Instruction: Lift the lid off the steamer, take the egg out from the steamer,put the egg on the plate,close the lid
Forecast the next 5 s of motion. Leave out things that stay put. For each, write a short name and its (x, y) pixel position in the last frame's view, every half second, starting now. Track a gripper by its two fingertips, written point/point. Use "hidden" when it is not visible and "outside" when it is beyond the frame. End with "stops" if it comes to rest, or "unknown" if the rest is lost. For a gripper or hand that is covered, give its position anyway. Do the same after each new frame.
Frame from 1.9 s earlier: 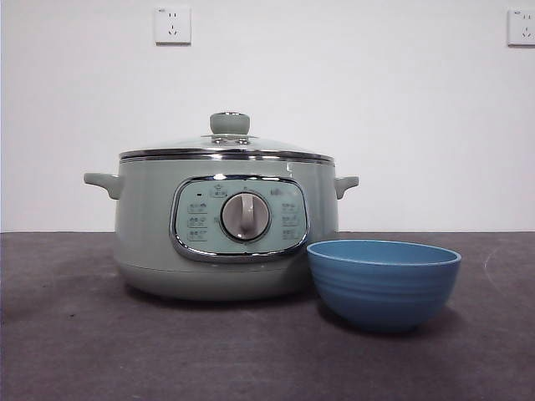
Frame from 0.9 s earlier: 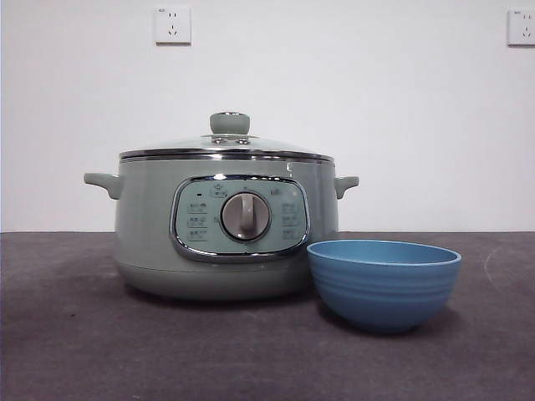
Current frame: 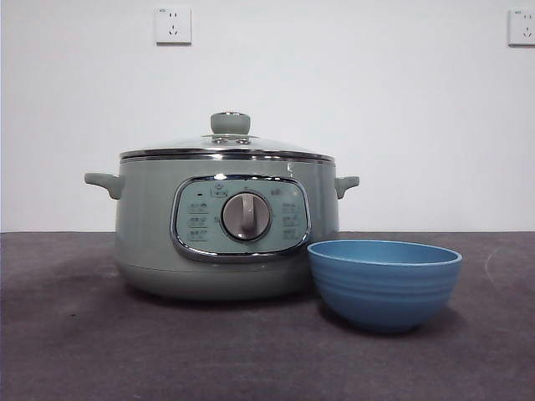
glass lid with knob: (227, 142) (227, 142) (227, 142) (227, 142) (227, 142) (227, 142) (225, 136) (187, 37) hidden hidden hidden
left gripper: outside outside (168, 34)/(218, 23) (204, 98)/(257, 80) (212, 132)/(264, 121) (213, 133)/(252, 131) (211, 122)/(248, 119) outside outside outside outside
right gripper: outside outside outside outside outside outside outside outside (289, 3)/(353, 74) (212, 92)/(282, 128) (189, 187)/(258, 201)

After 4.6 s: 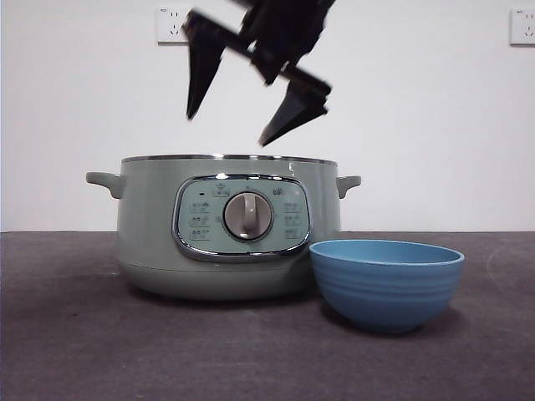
brown egg: hidden hidden hidden hidden hidden (411, 132) (391, 238) hidden hidden hidden hidden
right gripper: (189, 118)/(261, 145) (189, 206)/(257, 216) (201, 224)/(238, 227) outside outside (369, 147)/(408, 153) (351, 253)/(390, 257) (345, 291)/(387, 296) (333, 247)/(380, 251) (372, 81)/(423, 104) outside

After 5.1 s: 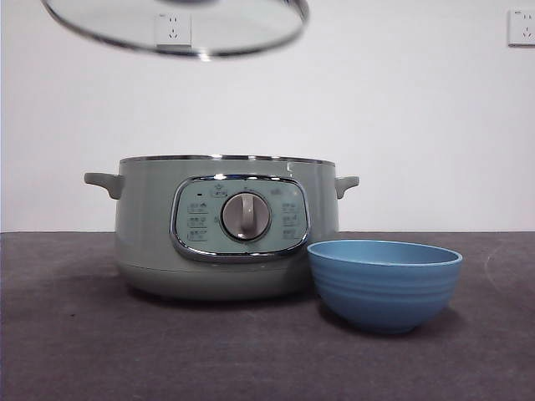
glass lid with knob: (176, 18) (212, 86) (225, 122) (227, 129) (228, 137) (227, 140) stops
left gripper: outside (202, 63)/(241, 61) (214, 101)/(252, 101) (216, 109)/(254, 108) (217, 119)/(255, 119) (215, 128)/(253, 127) (213, 133)/(252, 132) (208, 131)/(251, 129) (192, 105)/(242, 95) (136, 21)/(184, 5) outside

